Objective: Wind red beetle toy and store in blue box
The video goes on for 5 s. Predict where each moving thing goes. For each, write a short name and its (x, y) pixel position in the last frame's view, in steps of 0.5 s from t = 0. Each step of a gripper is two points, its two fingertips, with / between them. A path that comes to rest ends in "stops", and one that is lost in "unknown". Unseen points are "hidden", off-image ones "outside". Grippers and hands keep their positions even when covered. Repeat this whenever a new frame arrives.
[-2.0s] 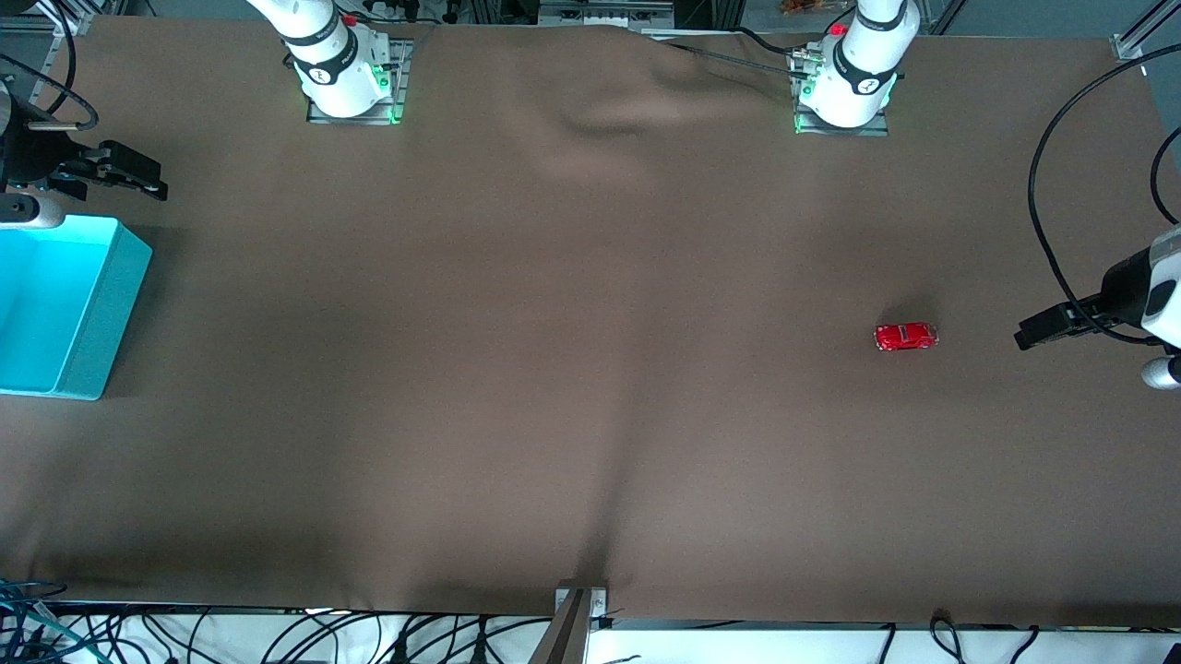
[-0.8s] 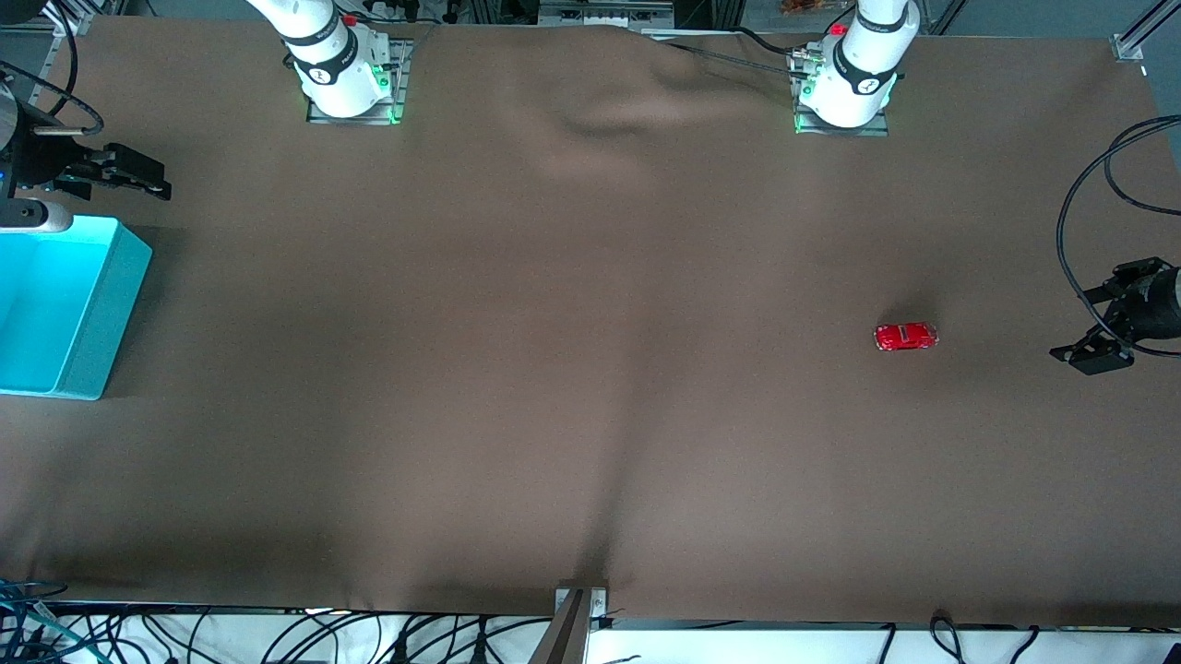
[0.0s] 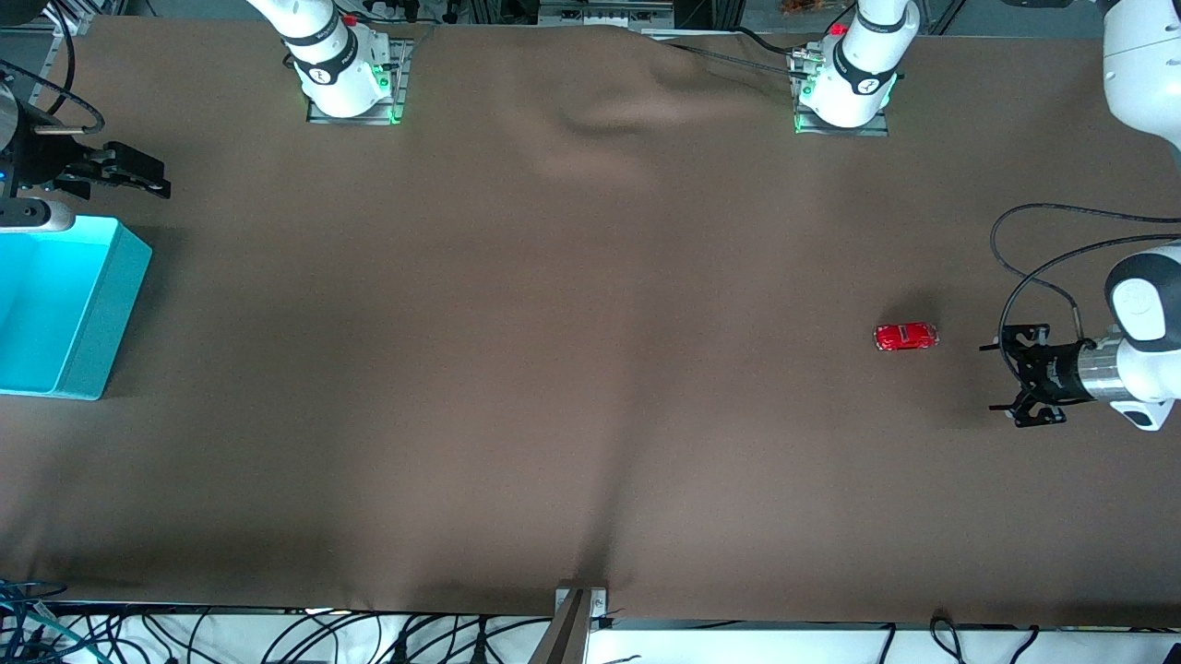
red beetle toy car: (906, 336) (906, 336) (906, 336) (906, 336) (906, 336) (906, 335) (905, 334) (908, 334) (899, 333) (886, 336) (874, 340)
right gripper: (980, 347)/(989, 408) (928, 337)/(928, 396) (915, 319)/(917, 371) (909, 316)/(917, 368) (901, 307)/(908, 356) (901, 310)/(908, 354) (903, 319)/(911, 349) (908, 319)/(915, 349) (898, 318)/(906, 347) (884, 321)/(892, 351) (871, 325)/(880, 356)

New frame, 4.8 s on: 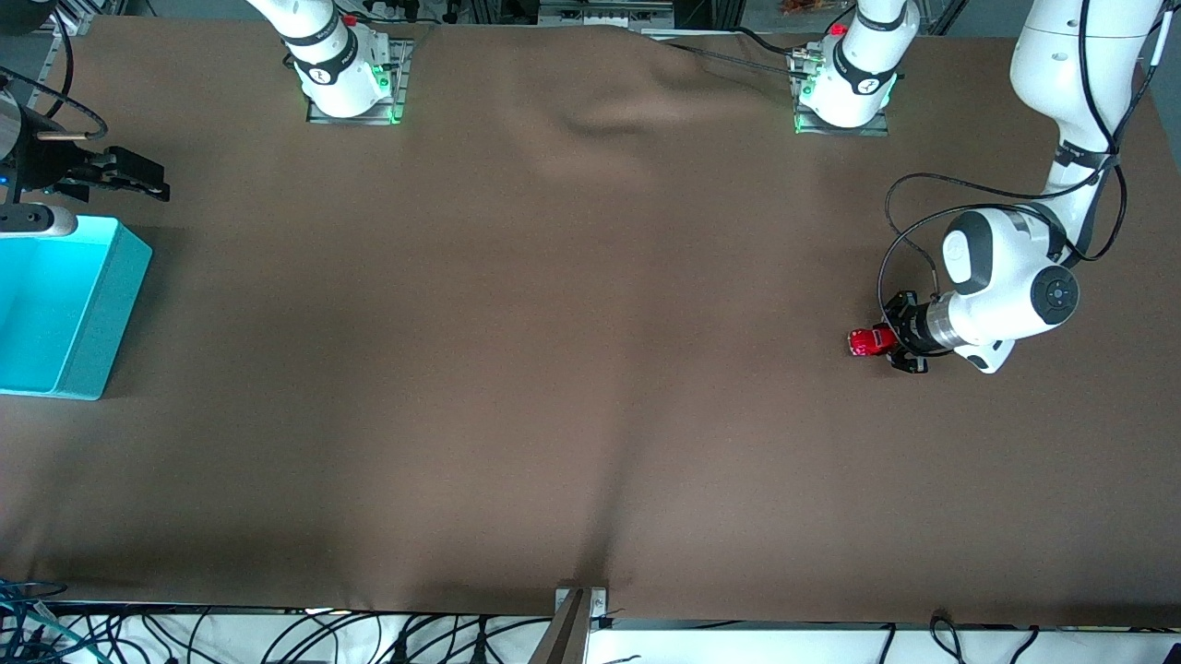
red beetle toy car: (878, 339) (869, 341) (884, 341) (900, 340) (916, 339) (928, 339) (940, 339) (944, 336) (916, 336) (764, 348) (536, 369)
right gripper: (875, 325)/(884, 354) (865, 326)/(875, 358) (880, 326)/(889, 356) (898, 325)/(907, 356) (914, 325)/(923, 356) (926, 325)/(935, 354) (938, 324)/(947, 354) (938, 319)/(948, 355) (939, 315)/(946, 357) (943, 323)/(945, 364) (955, 362)/(969, 388)

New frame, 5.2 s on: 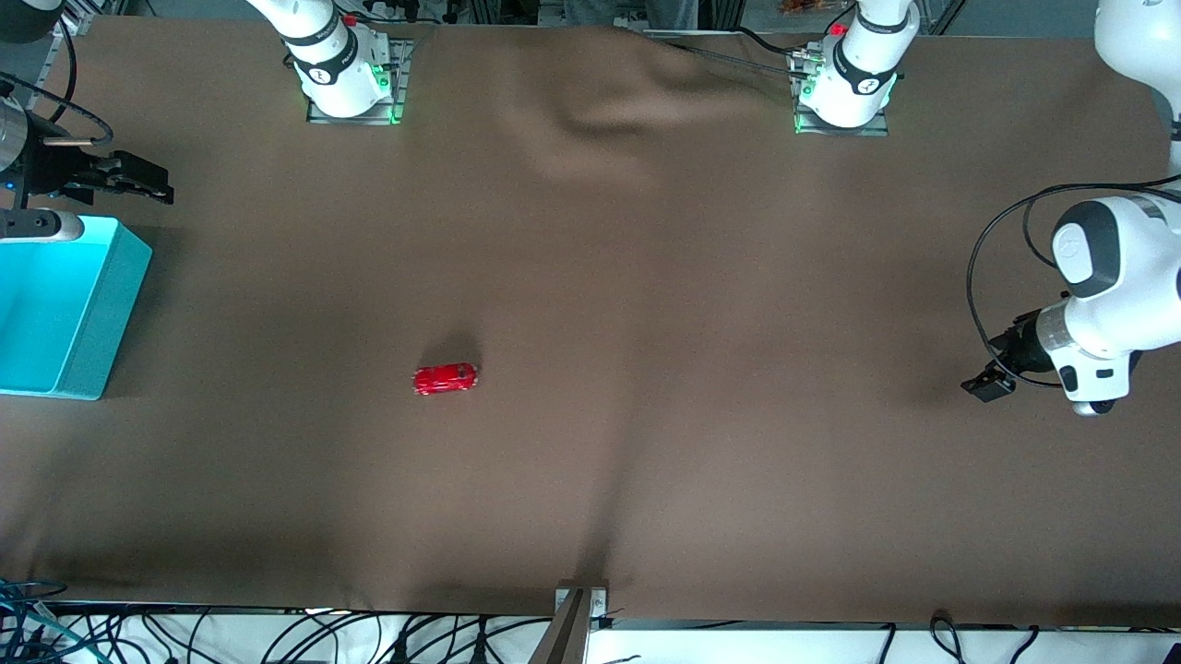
red beetle toy car: (445, 378) (278, 400) (184, 415) (164, 419) stops
left gripper: (172, 203)/(168, 184) (173, 205)/(170, 188) (173, 205)/(170, 188) (173, 210)/(170, 194) (169, 227)/(165, 212) (178, 259)/(175, 245) (190, 287)/(188, 275) (198, 312)/(199, 301) (188, 352)/(199, 338) (160, 386)/(169, 353) (143, 411)/(140, 352)
right gripper: (961, 384)/(984, 400) (995, 380)/(1002, 393) (1037, 354)/(1041, 369) (1034, 343)/(1037, 356) (1053, 341)/(1057, 356) (1045, 341)/(1049, 356) (1050, 341)/(1054, 356) (1068, 342)/(1071, 357) (1091, 342)/(1096, 357) (1098, 332)/(1104, 348) (1097, 316)/(1105, 331)

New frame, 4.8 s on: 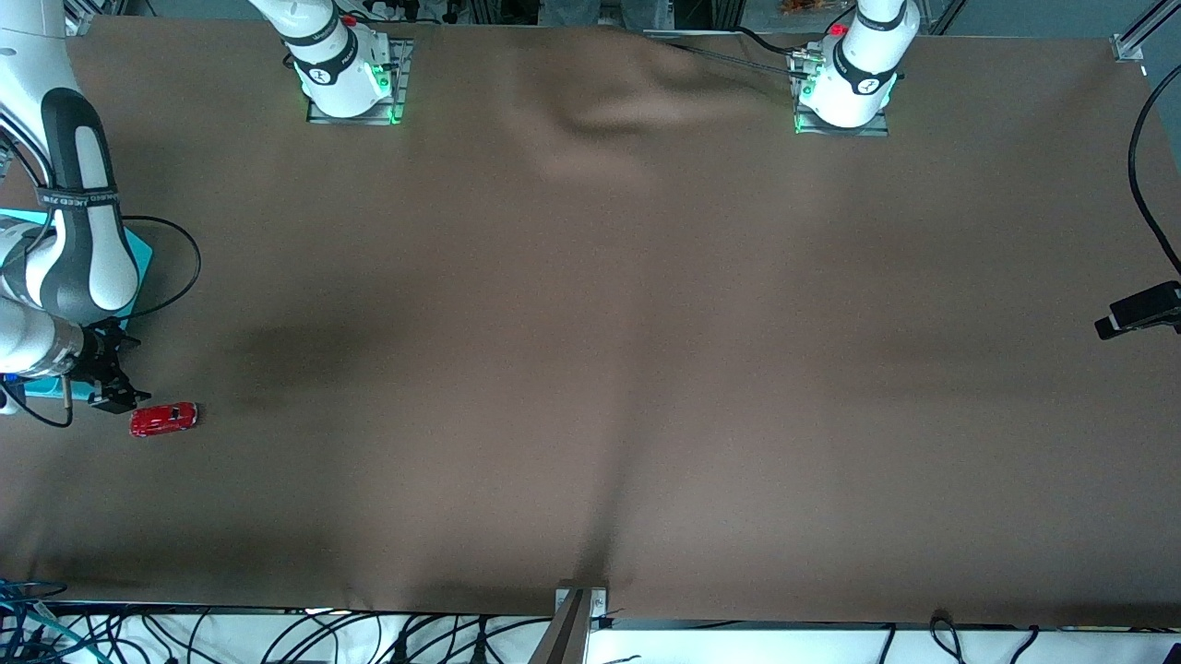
red beetle toy car: (164, 419) (164, 419) (164, 419) (164, 419) (164, 419) (164, 419) (163, 424) (173, 409) (177, 392) (156, 362) (104, 328)
left gripper: (144, 400)/(137, 343) (142, 425)/(144, 365) (143, 445)/(151, 383) (156, 449)/(159, 390) (159, 451)/(161, 395) (160, 439)/(164, 404) (161, 439)/(162, 411) (171, 426)/(168, 397) (177, 412)/(167, 383) (163, 383)/(144, 357) (117, 345)/(93, 326)
right gripper: (1094, 323)/(1102, 338) (1101, 307)/(1109, 323) (1109, 295)/(1116, 311) stops

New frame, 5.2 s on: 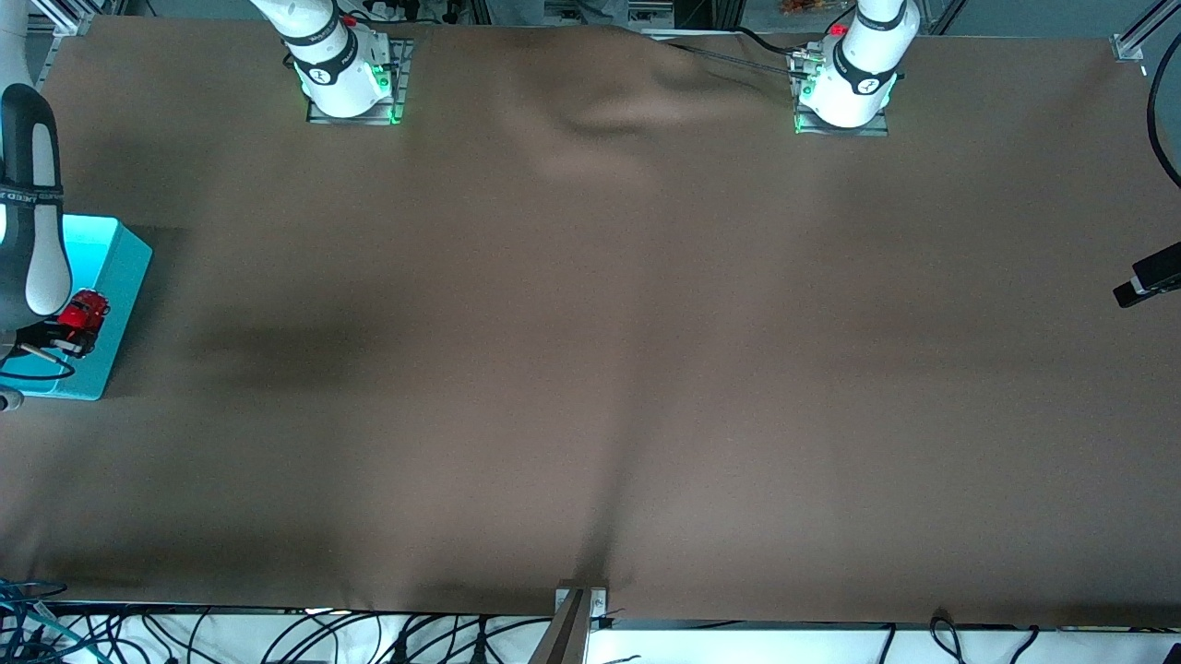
red beetle toy car: (79, 319) (9, 299) hidden (18, 288) (36, 287) (52, 284) stops
left gripper: (92, 336)/(68, 319) (18, 306)/(0, 293) outside (22, 295)/(11, 282) (41, 294)/(28, 281) (58, 291)/(45, 278) (60, 293)/(46, 279) (63, 300)/(42, 282) (58, 306)/(37, 287) (37, 301)/(21, 288) (15, 275)/(4, 267)
right gripper: (1113, 290)/(1120, 306) (1113, 290)/(1120, 306) (1113, 290)/(1120, 306) (1110, 290)/(1117, 306) (1109, 290)/(1116, 306) (1109, 290)/(1116, 306) (1110, 290)/(1117, 306) (1114, 290)/(1121, 306) (1103, 289)/(1110, 305) (1060, 285)/(1066, 303) (1016, 278)/(1021, 297)

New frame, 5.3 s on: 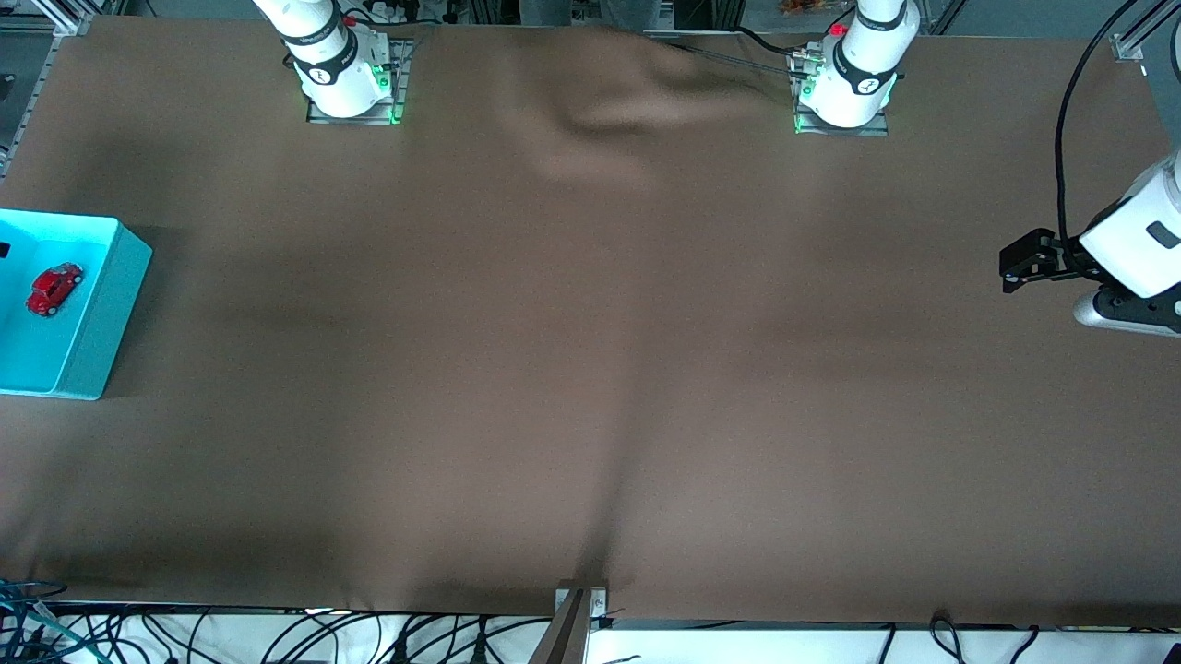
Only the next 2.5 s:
left gripper: (7, 253)/(0, 245) outside (32, 195)/(25, 181) (79, 194)/(73, 179) (156, 206)/(154, 189) (198, 207)/(198, 188)
right gripper: (1000, 273)/(1006, 291) (1028, 258)/(1030, 275) (1025, 270)/(1025, 287) (1041, 251)/(1044, 270) (1041, 212)/(1044, 230) (1033, 208)/(1037, 227)

